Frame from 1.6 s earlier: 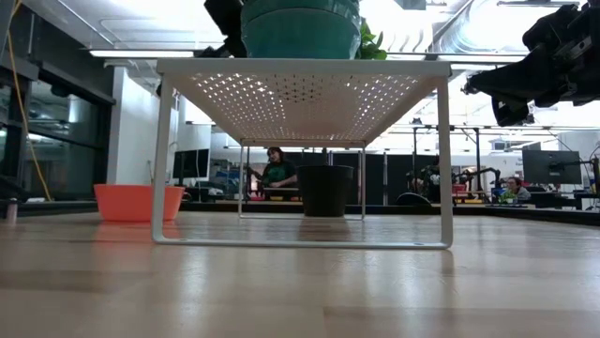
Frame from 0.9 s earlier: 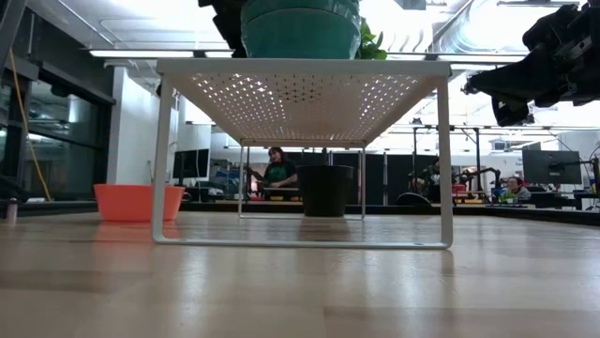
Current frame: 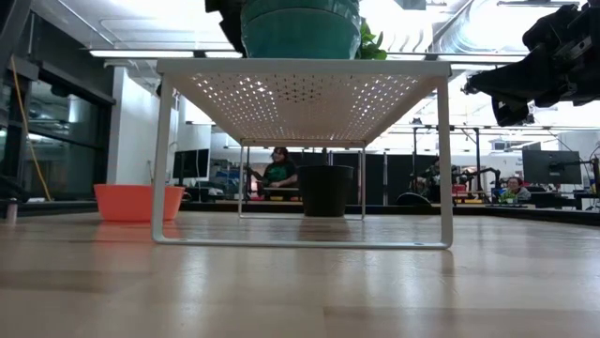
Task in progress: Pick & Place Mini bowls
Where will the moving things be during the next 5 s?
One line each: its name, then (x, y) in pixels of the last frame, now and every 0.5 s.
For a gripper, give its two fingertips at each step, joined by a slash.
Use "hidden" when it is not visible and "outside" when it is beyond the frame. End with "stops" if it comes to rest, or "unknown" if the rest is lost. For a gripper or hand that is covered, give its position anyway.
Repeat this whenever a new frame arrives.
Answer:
robot's left gripper: (286, 90)/(286, 90) (263, 100)/(263, 100) (266, 102)/(266, 102) (279, 82)/(273, 84) (281, 75)/(272, 78) (282, 79)/(273, 83) (277, 81)/(276, 81) (278, 79)/(277, 79) (282, 76)/(273, 79) (283, 80)/(271, 84) (287, 44)/(275, 48)

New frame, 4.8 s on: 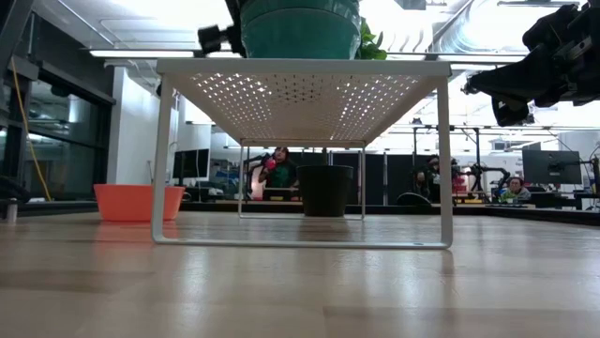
robot's left gripper: (282, 67)/(270, 71) (303, 23)/(293, 25) (303, 54)/(294, 54) (309, 66)/(303, 65) (303, 86)/(296, 86) (286, 53)/(279, 52) (206, 79)/(194, 74) (173, 89)/(159, 84) (154, 151)/(141, 147) (139, 171)/(130, 168) (133, 174)/(122, 170)

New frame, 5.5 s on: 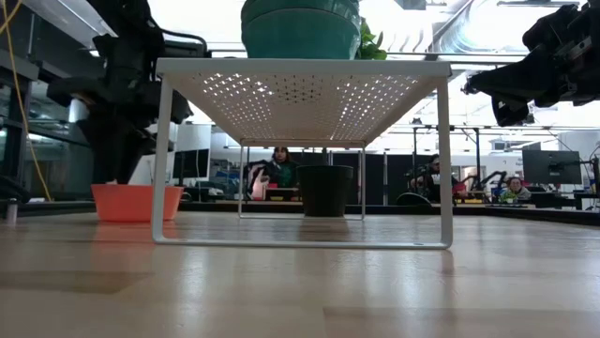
orange mini bowl: (137, 203) (137, 203) (137, 203) (142, 203) (140, 186) (184, 102) (229, 63) (271, 39) hidden hidden hidden
robot's left gripper: (129, 171)/(118, 166) (125, 172)/(113, 168) (134, 176)/(122, 174) (129, 183)/(123, 183) (115, 170)/(114, 170) (151, 87)/(151, 87) (199, 16)/(199, 16) (237, 28)/(237, 28) (275, 44)/(275, 44) (280, 82)/(280, 82) (267, 85)/(267, 85)

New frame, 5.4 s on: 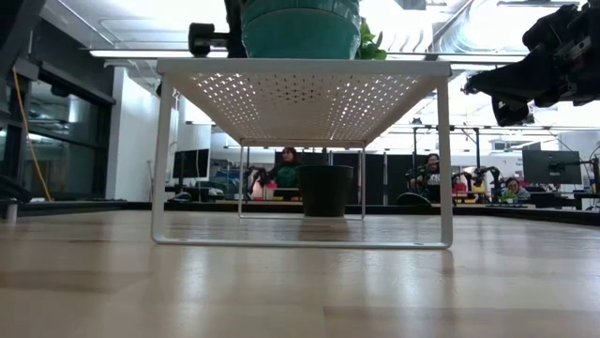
robot's left gripper: (263, 82)/(263, 82) (265, 83)/(265, 83) (266, 83)/(259, 83) (275, 74)/(261, 75) (284, 50)/(270, 52) (308, 31)/(295, 33) (305, 20)/(294, 19) (274, 30)/(263, 30) (217, 16)/(211, 17) (168, 8)/(163, 4) (154, 12)/(146, 7)

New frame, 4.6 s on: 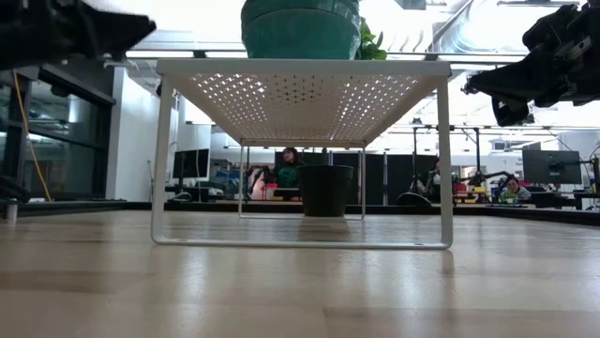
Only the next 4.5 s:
robot's left gripper: (162, 12)/(157, 7) (145, 5)/(137, 0) outside (151, 14)/(150, 13) (145, 24)/(144, 24) (145, 33)/(144, 33) stops

